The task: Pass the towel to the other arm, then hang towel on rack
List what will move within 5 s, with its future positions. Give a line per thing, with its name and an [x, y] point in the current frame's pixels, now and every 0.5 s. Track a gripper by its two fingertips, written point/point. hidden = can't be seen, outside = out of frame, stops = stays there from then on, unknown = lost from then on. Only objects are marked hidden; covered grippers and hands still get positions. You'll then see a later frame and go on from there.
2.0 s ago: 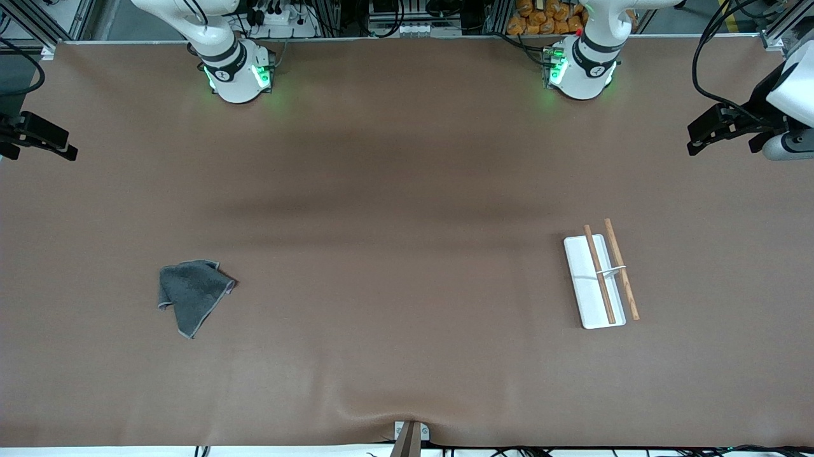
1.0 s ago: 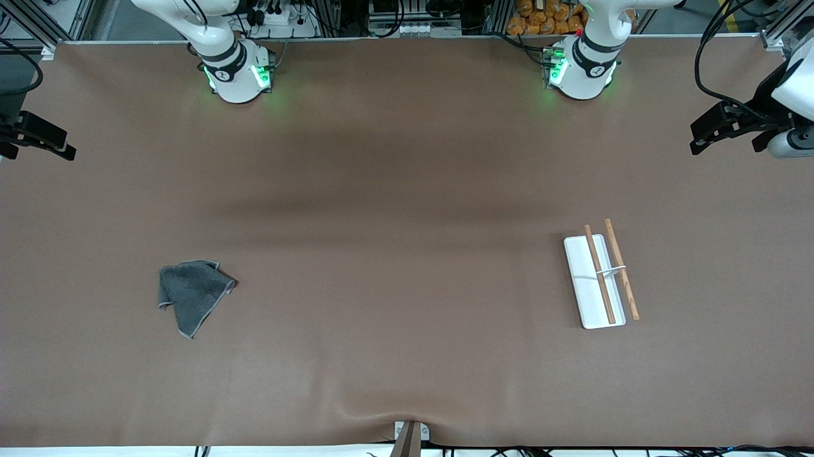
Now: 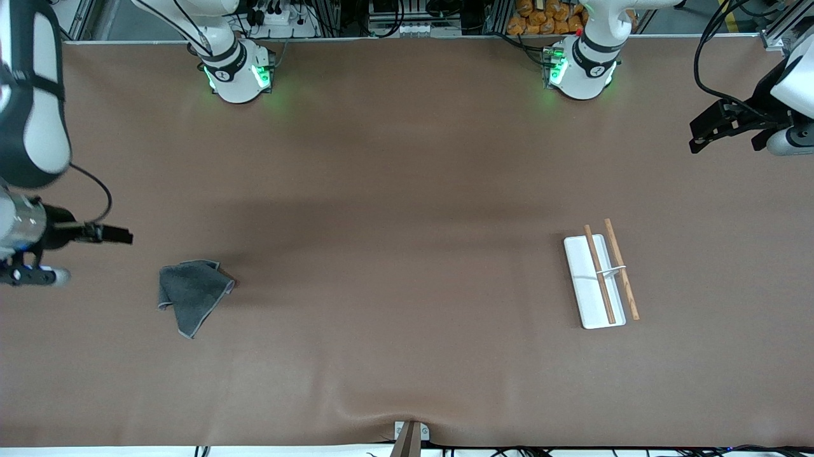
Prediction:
grey and purple towel: [195, 292] [195, 292] [195, 292] [195, 292] [195, 292] [195, 292] [191, 290] [172, 281] [185, 268] [254, 253] [326, 235]
robot's left gripper: [694, 149]/[751, 146] [694, 152]/[750, 148] [694, 153]/[750, 150] [693, 154]/[750, 151] [692, 155]/[748, 152] [692, 155]/[748, 152] [694, 155]/[750, 152] [694, 156]/[750, 152] [697, 156]/[753, 152] [688, 157]/[742, 155] [663, 169]/[711, 168]
robot's right gripper: [86, 237]/[129, 239] [107, 264]/[144, 268] [130, 267]/[160, 276] [153, 265]/[179, 275] [156, 263]/[180, 273] [173, 267]/[177, 270] [173, 271]/[174, 271] [154, 268]/[155, 268] [163, 252]/[164, 253] [244, 236]/[245, 236] [314, 218]/[315, 218]

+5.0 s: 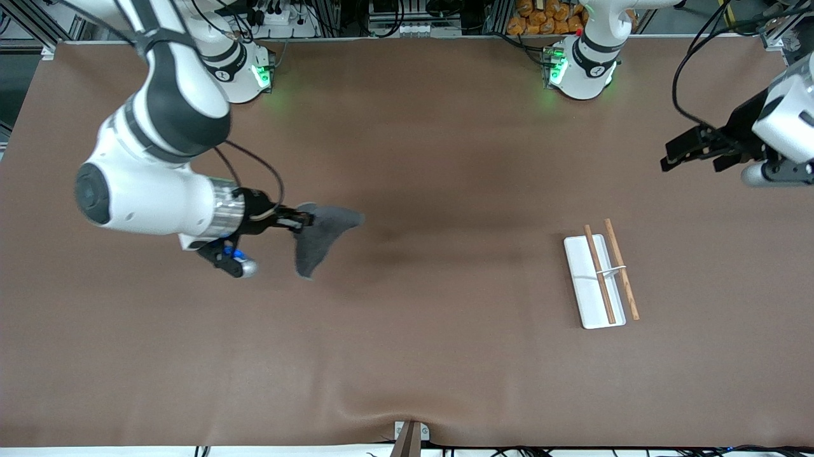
grey and purple towel: [322, 235] [381, 232] [425, 235] [433, 232] [436, 231] [436, 231] [436, 231] [435, 230] [436, 230] [444, 234] [490, 251]
robot's left gripper: [665, 167]/[714, 166] [608, 208]/[649, 196] [532, 228]/[563, 202] [501, 236]/[523, 204] [497, 247]/[512, 210] [488, 240]/[493, 201] [476, 230]/[480, 194] [473, 221]/[474, 201] [471, 213]/[471, 211] [475, 220]/[476, 219] [501, 232]/[501, 231]
robot's right gripper: [309, 219]/[310, 219] [377, 211]/[378, 212] [419, 211]/[421, 212] [430, 208]/[431, 208] [434, 207]/[435, 207] [434, 208]/[435, 208] [434, 208]/[435, 209] [434, 208]/[435, 209] [434, 209]/[435, 209] [434, 209]/[435, 209] [421, 208]/[441, 215]

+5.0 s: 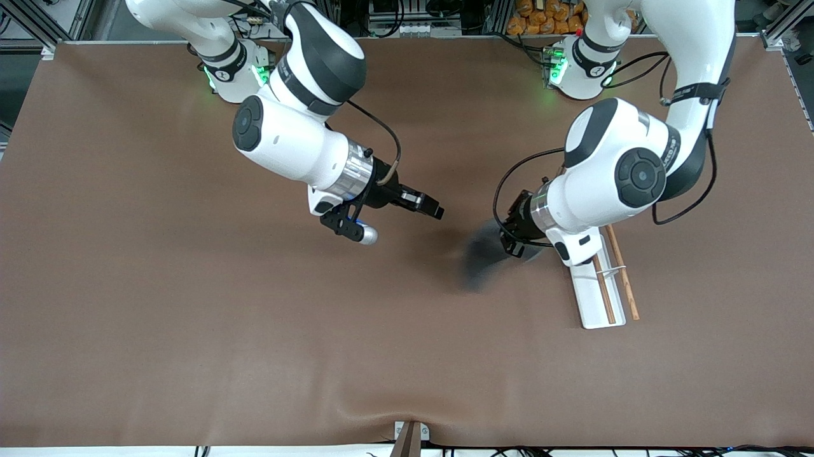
grey and purple towel: [488, 251] [505, 249] [562, 253] [570, 255] [588, 262] [587, 264] [583, 264] [581, 265] [593, 268] [604, 268] [608, 267]
robot's left gripper: [499, 232]/[499, 231] [535, 233]/[536, 232] [571, 233]/[572, 232] [600, 241]/[601, 241] [617, 245]/[618, 245] [620, 249]/[621, 249] [611, 256]/[612, 256] [610, 257]/[611, 257] [626, 259]/[627, 259] [640, 257]/[641, 257] [663, 255]/[664, 255]
robot's right gripper: [423, 208]/[441, 214] [364, 234]/[395, 246] [245, 250]/[284, 253] [140, 242]/[185, 237] [41, 198]/[94, 191] [23, 161]/[77, 160] [26, 155]/[81, 155] stops

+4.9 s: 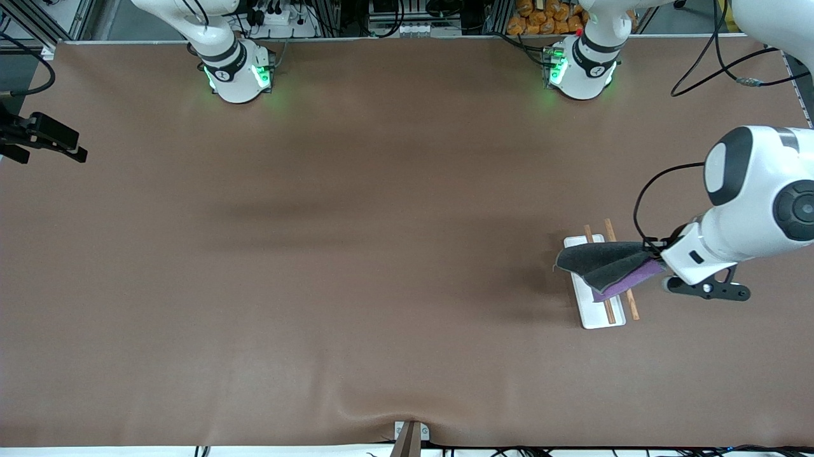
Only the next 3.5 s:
robot's left gripper: [658, 256]/[659, 256] [673, 255]/[674, 255] [678, 260]/[680, 260] [678, 262]/[709, 262] [716, 248]/[771, 248] [713, 207]/[772, 207] [687, 187]/[745, 183] [672, 184]/[729, 180]

